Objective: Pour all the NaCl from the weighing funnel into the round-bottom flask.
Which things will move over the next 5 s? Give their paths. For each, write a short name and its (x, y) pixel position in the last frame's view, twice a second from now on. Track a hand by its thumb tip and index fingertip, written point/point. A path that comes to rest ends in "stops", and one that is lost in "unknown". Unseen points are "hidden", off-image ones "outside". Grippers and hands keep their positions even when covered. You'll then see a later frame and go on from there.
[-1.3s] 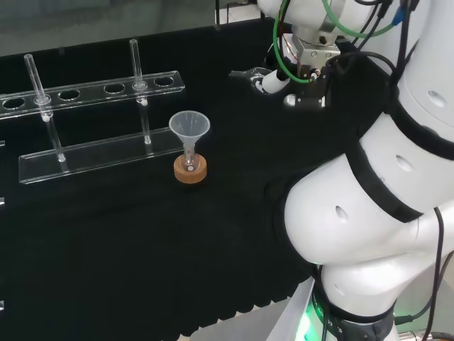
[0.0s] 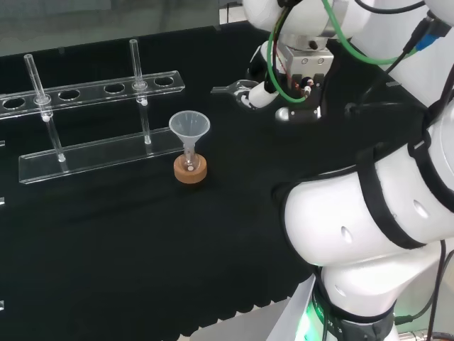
clear glass weighing funnel: (240, 89) (232, 95) (223, 101) (217, 105) (214, 107) (212, 107) (212, 106) (212, 105) (211, 103) stops
five-fingered robot hand: (243, 99)/(252, 82) (234, 104)/(242, 88) (225, 109)/(233, 93) (218, 113)/(226, 97) (215, 114)/(221, 98) (215, 114)/(219, 98) (215, 114)/(218, 97) (216, 114)/(217, 96) (216, 111)/(215, 94) (215, 109)/(214, 92) (214, 109)/(212, 92)

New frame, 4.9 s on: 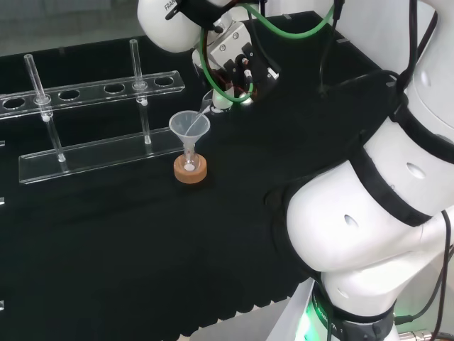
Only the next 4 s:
five-fingered robot hand: (214, 109)/(212, 92) (214, 109)/(211, 92) (215, 109)/(211, 92) (213, 110)/(209, 93) (212, 111)/(206, 94) (210, 112)/(204, 94) (211, 110)/(206, 93) (214, 105)/(211, 88) (217, 100)/(216, 83)

